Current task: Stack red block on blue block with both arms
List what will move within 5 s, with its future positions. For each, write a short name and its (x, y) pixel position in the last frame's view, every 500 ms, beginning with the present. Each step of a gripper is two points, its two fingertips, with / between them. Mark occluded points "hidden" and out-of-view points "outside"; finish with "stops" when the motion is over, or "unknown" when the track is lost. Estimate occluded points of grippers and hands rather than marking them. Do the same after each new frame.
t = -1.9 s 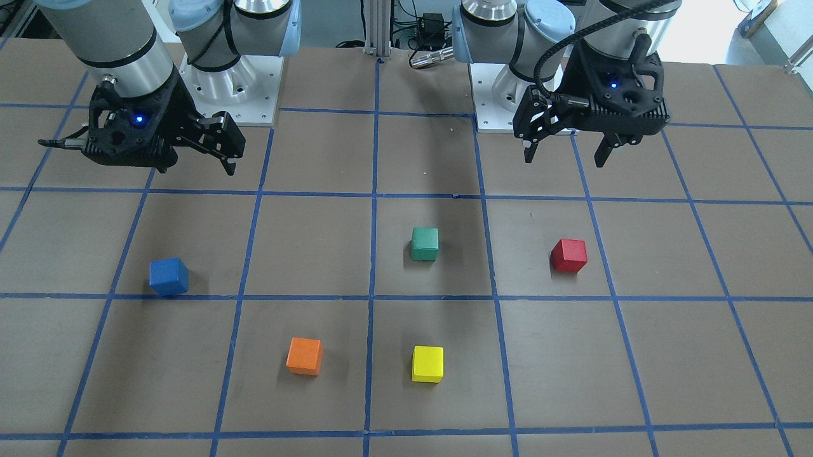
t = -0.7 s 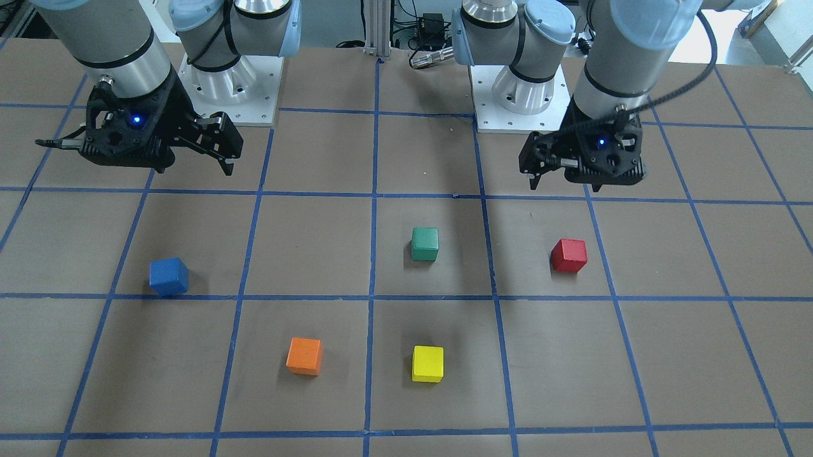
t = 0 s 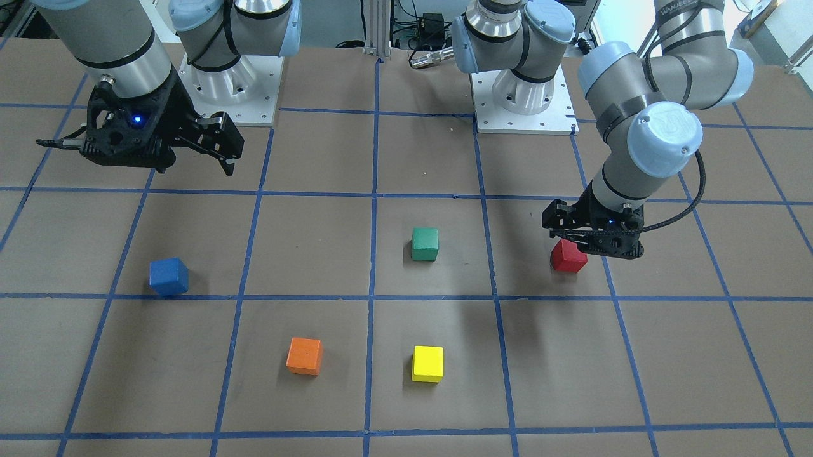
red block: (569, 255) (569, 255) (569, 255) (570, 260) (552, 274) (487, 294) (433, 304) (405, 303) (383, 302) (375, 300) (371, 300)
robot's left gripper: (602, 238)/(554, 233) (597, 254)/(553, 248) (590, 261)/(548, 255) (582, 264)/(557, 261) (568, 281)/(541, 278) (507, 299)/(479, 298) (443, 312)/(415, 312) (418, 313)/(391, 313) (391, 308)/(365, 306) (402, 306)/(360, 303) (508, 291)/(454, 283)

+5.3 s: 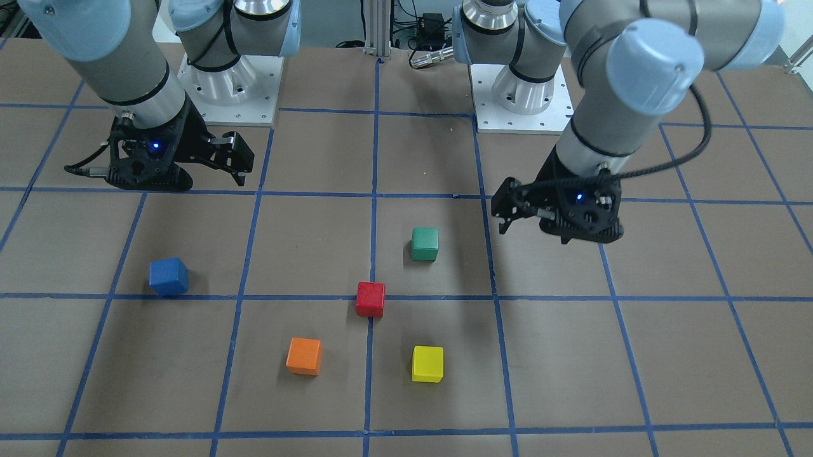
red block: (371, 300) (371, 300) (371, 300) (371, 300) (371, 300) (371, 300) (371, 300) (371, 300) (371, 300) (338, 281) (297, 258)
robot's left gripper: (562, 235)/(505, 226) (597, 152)/(535, 146) (589, 146)/(528, 138) (597, 142)/(535, 136) (595, 142)/(533, 136) (593, 144)/(532, 138) stops
robot's right gripper: (242, 182)/(184, 180) (272, 200)/(218, 201) (332, 228)/(280, 235) (370, 251)/(320, 255) (389, 267)/(342, 265) (390, 270)/(346, 265) (393, 282)/(348, 276) (394, 289)/(350, 284) (390, 295)/(357, 291) (380, 289)/(353, 286) (332, 259)/(303, 254)

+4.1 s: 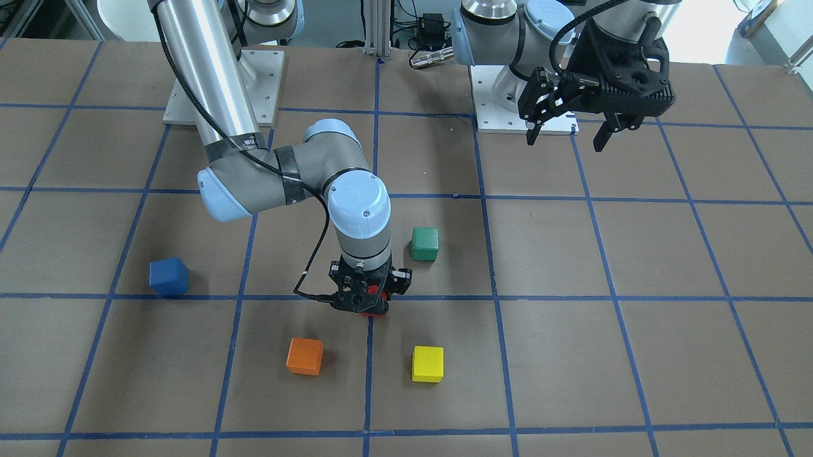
red block: (371, 300) (330, 276) (289, 253) (249, 238) (210, 244) (171, 250) (144, 255) (150, 259) (156, 262) stops
robot's right gripper: (388, 295)/(359, 291) (374, 284)/(347, 281) (319, 251)/(289, 246) (268, 228)/(237, 225) (218, 228)/(187, 229) (174, 241)/(143, 246) (162, 247)/(131, 252) (171, 256)/(141, 262) stops

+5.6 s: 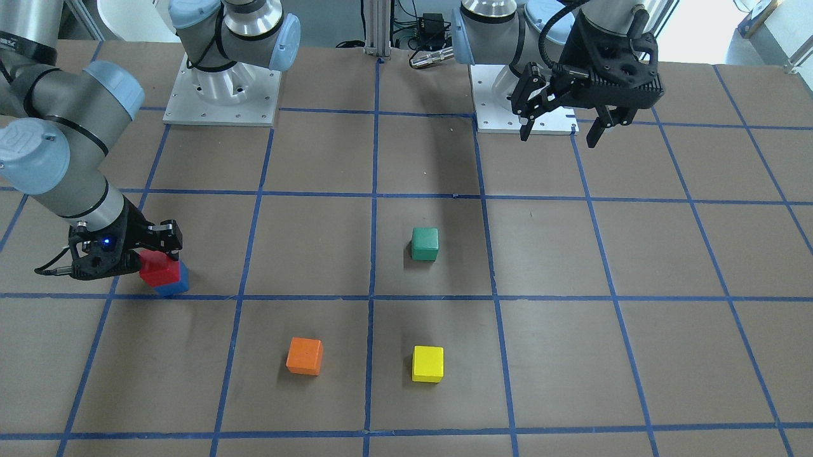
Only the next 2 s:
robot's right gripper: (174, 258)/(144, 263) (180, 254)/(129, 262) (157, 229)/(101, 238) (174, 212)/(112, 219) (210, 194)/(147, 197)

